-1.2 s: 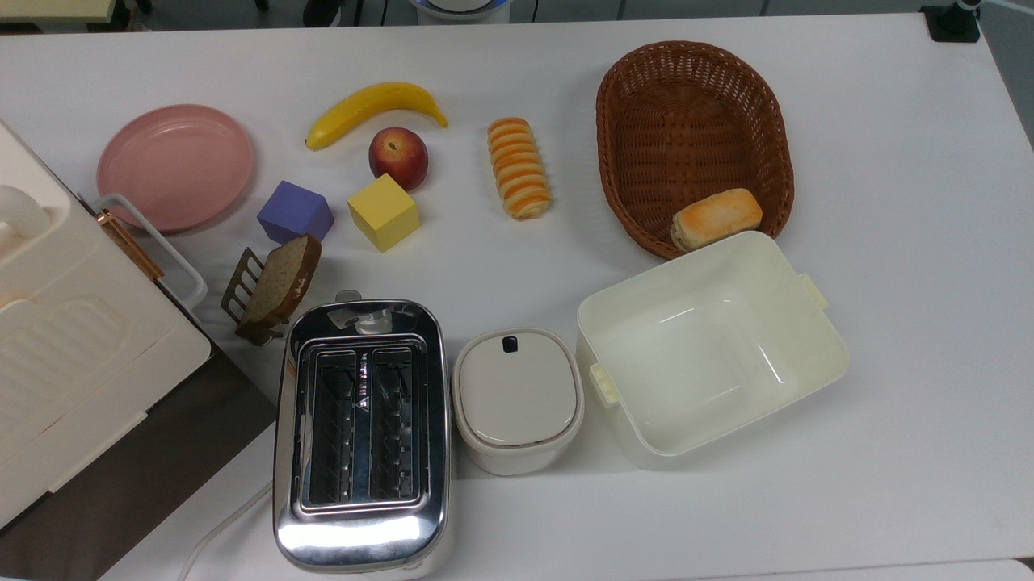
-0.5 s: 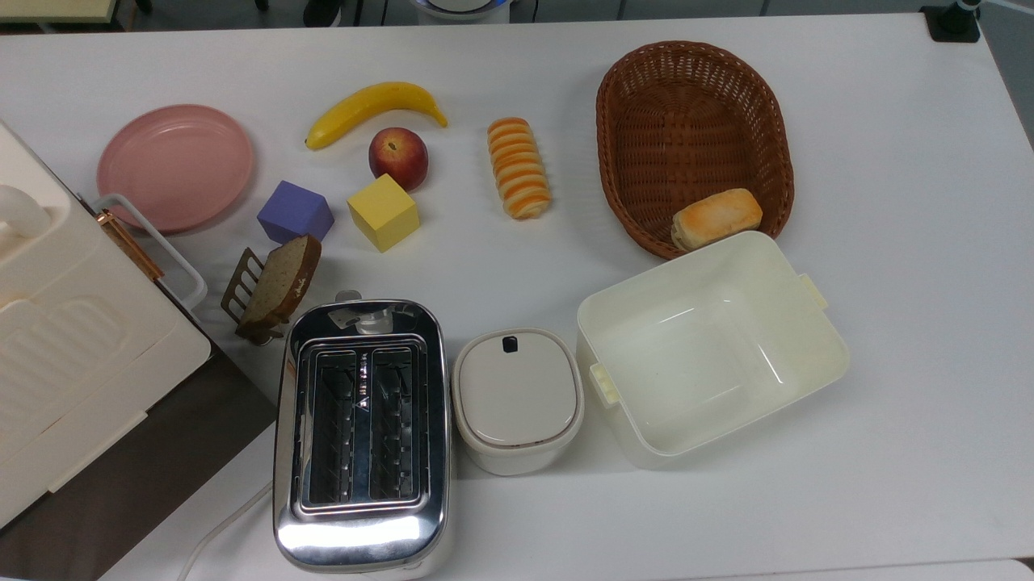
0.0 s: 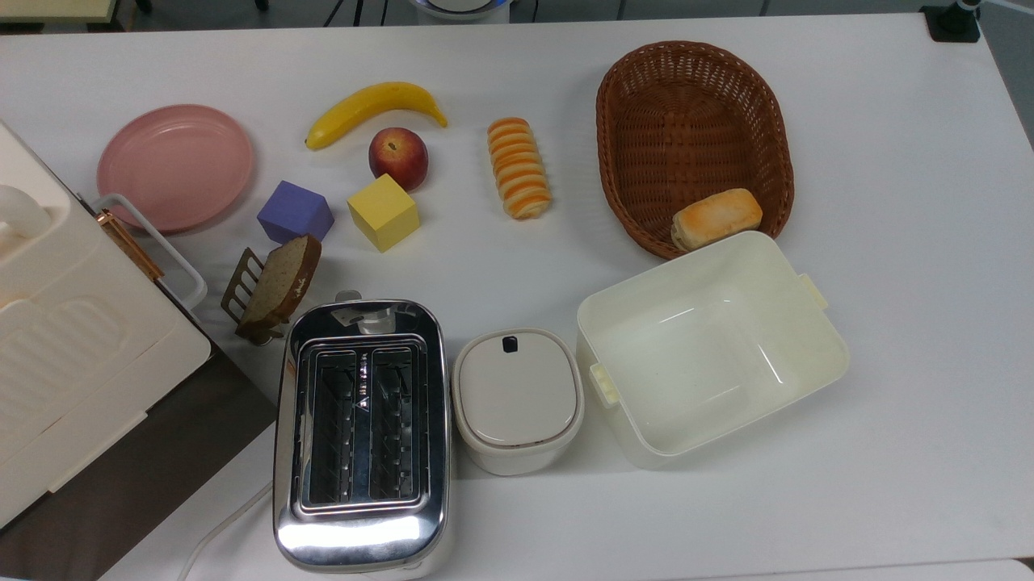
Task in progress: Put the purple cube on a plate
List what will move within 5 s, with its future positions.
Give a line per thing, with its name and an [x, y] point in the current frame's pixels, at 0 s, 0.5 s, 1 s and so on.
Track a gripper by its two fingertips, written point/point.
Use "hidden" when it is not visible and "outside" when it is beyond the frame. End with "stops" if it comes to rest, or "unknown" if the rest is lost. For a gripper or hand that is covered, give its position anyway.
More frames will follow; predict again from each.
purple cube: [296, 216] [296, 216] [296, 216] [296, 216] [296, 216] [296, 216] [296, 216] [287, 212] [244, 181] [190, 144] [167, 138]
gripper: outside [297, 28]/[378, 43] [260, 110]/[323, 143] [241, 151]/[303, 185] [246, 176]/[308, 208] [260, 201]/[322, 231] [265, 201]/[322, 229] [275, 208]/[313, 226] [217, 160]/[254, 182] [164, 121]/[197, 147] [146, 113]/[178, 139]

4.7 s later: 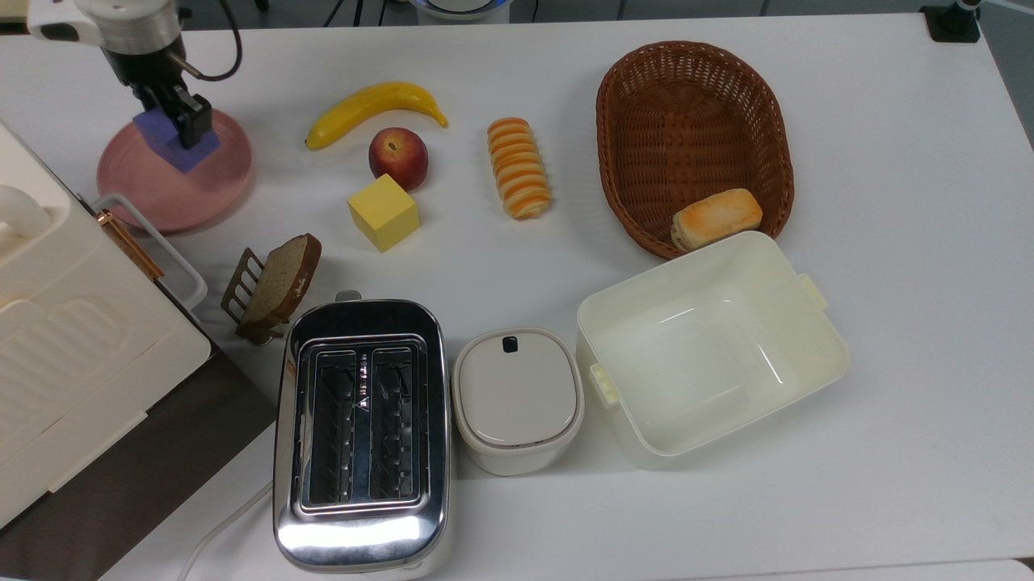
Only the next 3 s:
purple cube: [176, 137] [163, 139] [173, 161] stops
gripper: [157, 116]/[189, 142] [144, 118]/[175, 145] [133, 110]/[184, 153] [139, 114]/[192, 157] [240, 69]/[322, 105] [342, 27]/[433, 44] [328, 46]/[418, 60]

